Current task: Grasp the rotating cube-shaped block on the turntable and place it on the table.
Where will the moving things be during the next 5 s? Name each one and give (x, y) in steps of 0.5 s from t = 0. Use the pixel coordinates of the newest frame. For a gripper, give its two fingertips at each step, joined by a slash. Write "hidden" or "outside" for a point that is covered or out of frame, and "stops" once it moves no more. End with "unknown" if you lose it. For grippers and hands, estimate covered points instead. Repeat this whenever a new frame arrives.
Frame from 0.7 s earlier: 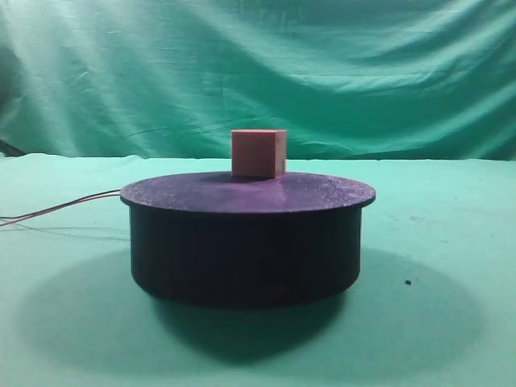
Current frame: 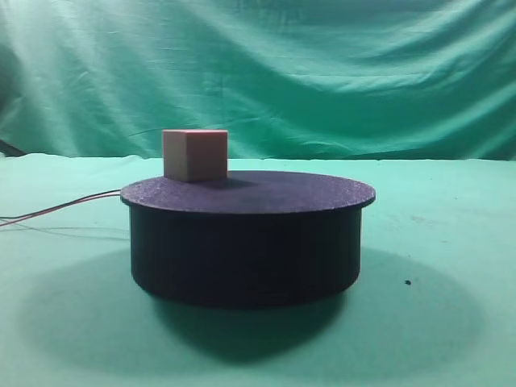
reddish cube block: (195, 155) (174, 159) (174, 165) (218, 170) (282, 170) (328, 148) (355, 93) (383, 38) (490, 209) (491, 237) (491, 237)
black robot gripper: outside outside outside outside outside (361, 53)/(406, 67) (354, 45)/(404, 51) (348, 37)/(402, 35) (447, 195)/(514, 193) (415, 158)/(510, 156) outside

